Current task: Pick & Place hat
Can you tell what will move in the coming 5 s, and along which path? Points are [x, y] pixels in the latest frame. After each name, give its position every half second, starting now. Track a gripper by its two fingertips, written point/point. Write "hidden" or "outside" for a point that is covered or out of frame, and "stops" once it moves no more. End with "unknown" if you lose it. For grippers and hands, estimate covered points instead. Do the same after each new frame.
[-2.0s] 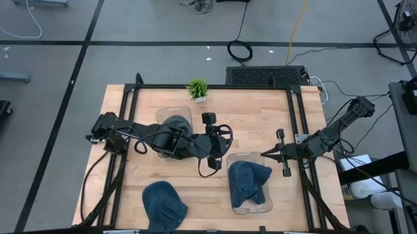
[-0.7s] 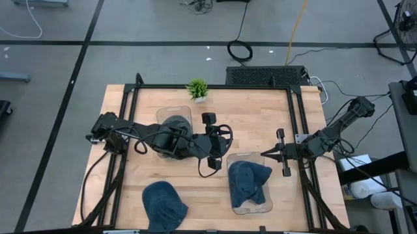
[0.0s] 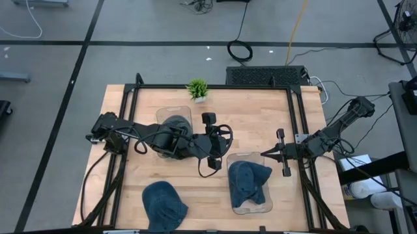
robot's left gripper: [232, 132]/[233, 138] [232, 132]/[233, 138] [236, 130]/[238, 137] [241, 124]/[243, 131] [225, 120]/[227, 127] [198, 119]/[200, 125] [184, 125]/[186, 130] [187, 144]/[187, 149] [183, 168]/[182, 175] [180, 195]/[181, 202] [181, 193]/[181, 200]
robot's right gripper: [261, 154]/[261, 154] [262, 163]/[262, 163] [262, 141]/[262, 141] [263, 140]/[263, 140] [262, 141]/[262, 141] [262, 141]/[262, 141] [262, 141]/[262, 141] [262, 141]/[262, 141] [262, 141]/[262, 141] [262, 139]/[262, 139] [262, 143]/[262, 143]

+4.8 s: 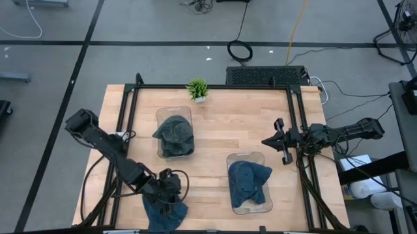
robot's left gripper: [180, 194]/[180, 201] [181, 193]/[181, 200] [182, 190]/[183, 197] [182, 190]/[183, 197] [169, 202]/[169, 209] [163, 196]/[163, 203] [166, 196]/[167, 203] [166, 197]/[166, 204] [163, 193]/[164, 200] [166, 196]/[167, 203] [167, 196]/[168, 203]
robot's right gripper: [262, 142]/[262, 142] [262, 143]/[262, 143] [270, 155]/[266, 148] stops

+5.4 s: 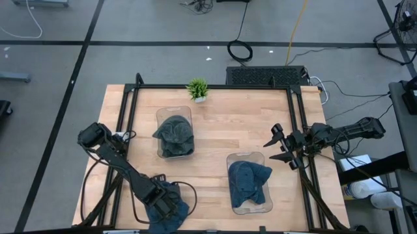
blue baseball cap: [166, 207] [166, 207] [167, 208] [185, 199] [209, 179] [233, 170] [245, 171] stops
robot's left gripper: [166, 197]/[167, 204] [167, 196]/[167, 203] [168, 196]/[168, 201] [186, 200]/[186, 200] [210, 168]/[210, 169] [236, 163]/[236, 164] [244, 164]/[244, 165] [248, 162]/[248, 163] [250, 161]/[249, 164] [251, 157]/[250, 161] [245, 148]/[244, 152]

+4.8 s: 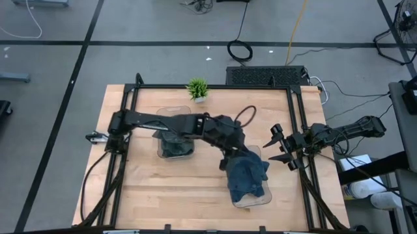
robot's left gripper: [249, 153]/[248, 157] [229, 141]/[228, 146] [201, 146]/[199, 150] [174, 147]/[173, 151] [165, 149]/[164, 153] [163, 150]/[162, 153] [162, 151]/[161, 154] [162, 151]/[161, 155] [163, 151]/[162, 155] [163, 152]/[162, 155] [165, 146]/[164, 150]
robot's right gripper: [269, 158]/[264, 148] [269, 158]/[264, 148] [268, 153]/[263, 143] [274, 149]/[271, 141] [269, 145]/[269, 144] [265, 146]/[265, 146] [262, 147]/[262, 147] [260, 140]/[260, 140] stops

